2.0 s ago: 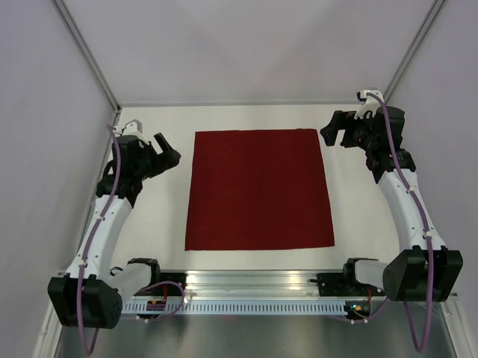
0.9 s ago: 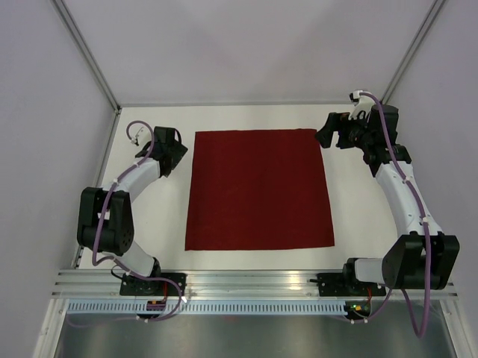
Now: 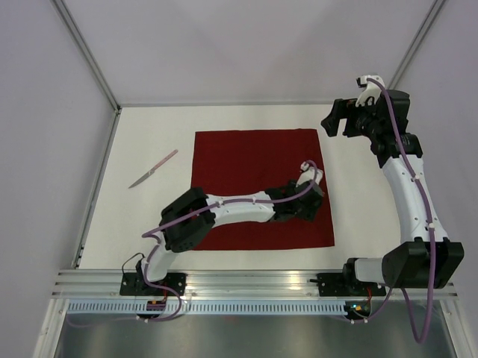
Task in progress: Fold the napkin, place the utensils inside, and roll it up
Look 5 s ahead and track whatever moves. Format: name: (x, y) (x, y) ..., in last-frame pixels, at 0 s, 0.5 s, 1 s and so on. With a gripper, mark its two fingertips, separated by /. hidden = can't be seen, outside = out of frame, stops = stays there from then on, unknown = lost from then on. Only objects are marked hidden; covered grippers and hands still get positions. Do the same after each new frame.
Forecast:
dark red napkin: (258, 190) (258, 190) (258, 190) (258, 190) (260, 191) (261, 193) (254, 188) (241, 180) (235, 174) stops
robot's left gripper: (295, 203)/(312, 211) (323, 225)/(336, 236) (329, 235)/(338, 245) (330, 240)/(339, 248) (334, 242)/(334, 242) (334, 246)/(334, 246) (308, 198)/(308, 198) (253, 156)/(253, 156) (227, 132)/(227, 132) (217, 129)/(217, 129) (213, 129)/(213, 129)

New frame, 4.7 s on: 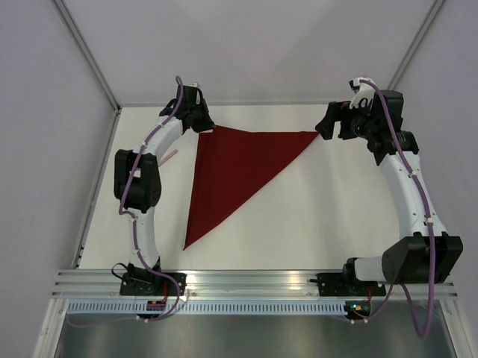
robot's left gripper: (214, 127)/(214, 127) (211, 127)/(211, 127) (208, 125)/(208, 125) (208, 125)/(208, 125) (198, 131)/(207, 127) (173, 154)/(182, 146) (161, 168)/(165, 156) (163, 170)/(162, 158) (162, 170)/(161, 159) (159, 166)/(159, 165) (158, 166)/(158, 166)
robot's right gripper: (318, 126)/(341, 122) (314, 127)/(337, 123) (312, 128)/(335, 124) (312, 129)/(335, 124) (311, 129)/(334, 124) (310, 129)/(333, 124) (309, 130)/(331, 125) (306, 132)/(328, 126) (305, 135)/(326, 128) (303, 136)/(324, 130) (302, 137)/(323, 131)

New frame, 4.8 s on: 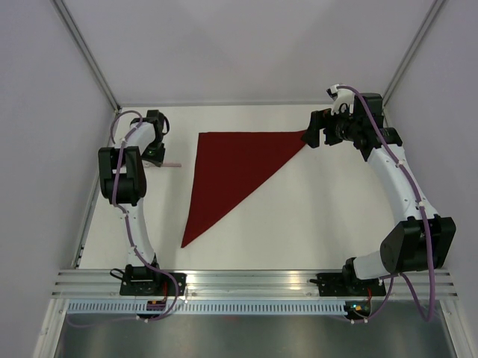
pink-handled knife: (151, 165) (155, 159) (183, 137) (243, 151) (252, 169) (254, 177) (255, 181) stops
robot's left gripper: (158, 166)/(159, 166) (161, 164)/(162, 164) (184, 140)/(184, 140) (239, 156)/(239, 156) (249, 178)/(249, 178) (251, 182)/(251, 182) (251, 186)/(251, 186) (251, 186)/(252, 186) (250, 184)/(254, 188) (246, 163)/(253, 169) (174, 107)/(186, 107)
robot's right gripper: (302, 137)/(323, 131) (302, 138)/(322, 131) (302, 138)/(322, 131) (302, 138)/(323, 131) (303, 138)/(323, 131) (303, 138)/(323, 132) (303, 139)/(323, 132) (303, 139)/(323, 132) (302, 139)/(323, 133) (299, 141)/(319, 134) (234, 193)/(244, 176)

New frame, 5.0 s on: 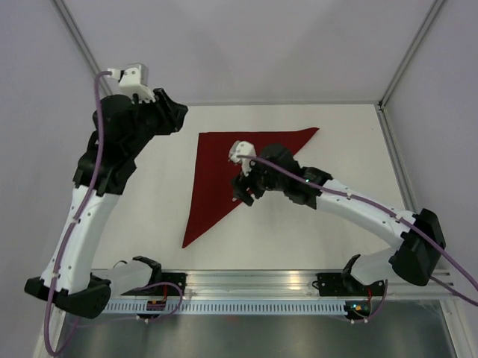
dark red napkin: (234, 172) (234, 172) (234, 172) (234, 172) (234, 172) (234, 172) (235, 170) (239, 164) (242, 161) stops
robot's left gripper: (174, 107)/(186, 107) (152, 117)/(165, 115) (144, 124)/(158, 121) (144, 129)/(157, 127) (144, 132)/(157, 129) (144, 132)/(157, 130) (149, 132)/(162, 130) (161, 129)/(173, 127) (176, 127)/(187, 126) (185, 130)/(196, 129) (191, 134)/(200, 133)
robot's right gripper: (234, 193)/(244, 176) (202, 248)/(204, 231) (192, 252)/(192, 236) (186, 252)/(186, 238) (185, 245)/(185, 241) (181, 240)/(181, 240) (188, 214)/(188, 214) (230, 173)/(230, 173) (256, 164)/(256, 164) (267, 165)/(267, 165) (271, 165)/(271, 165)

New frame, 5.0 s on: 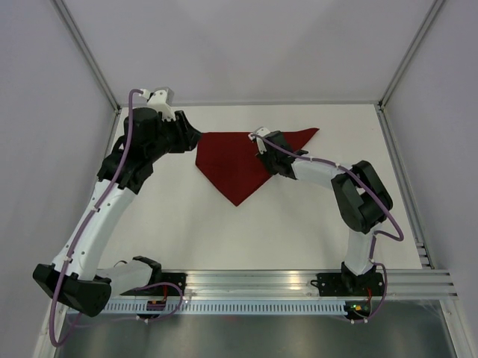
dark red napkin: (243, 159) (244, 159) (244, 159) (244, 159) (244, 159) (244, 159) (240, 161) (236, 163) (233, 164) (232, 166) (232, 168)
robot's left gripper: (191, 134)/(200, 133) (193, 137)/(203, 136) (195, 138)/(204, 138) (196, 137)/(205, 137) (196, 139)/(206, 139) (197, 142)/(206, 142) (197, 143)/(206, 143) (196, 142)/(205, 141) (195, 142)/(205, 141) (196, 142)/(205, 141) (195, 146)/(205, 145)
robot's right gripper: (271, 165)/(271, 165) (271, 160)/(279, 156) (299, 132)/(309, 131) (308, 134)/(318, 138) (311, 129)/(313, 131) (308, 132)/(308, 132) (282, 129)/(282, 129) (245, 171)/(245, 171) (245, 186)/(245, 186) (240, 190)/(240, 190) (230, 200)/(230, 199)

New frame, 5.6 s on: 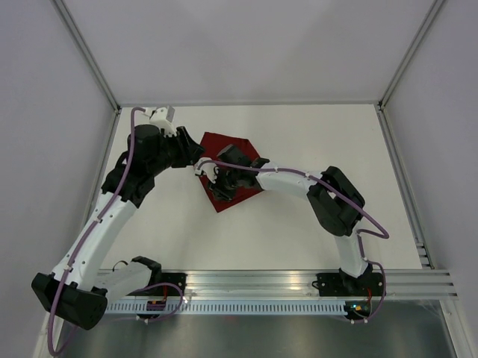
robot's left gripper: (193, 149)/(204, 148) (192, 156)/(195, 155) (190, 171)/(190, 171) (193, 177)/(193, 177) (203, 165)/(203, 165) (214, 163)/(214, 163) (203, 164)/(211, 162) (184, 143)/(196, 139) (181, 153)/(193, 150) (185, 160)/(197, 158) (190, 163)/(201, 161)
robot's right gripper: (216, 199)/(217, 193) (237, 177)/(240, 172) (273, 163)/(277, 160) (277, 177)/(281, 174) (271, 187)/(273, 185) (274, 200)/(276, 197) (278, 196)/(280, 192) (254, 206)/(258, 192) (243, 211)/(244, 195) (240, 208)/(241, 194) (238, 204)/(238, 196)

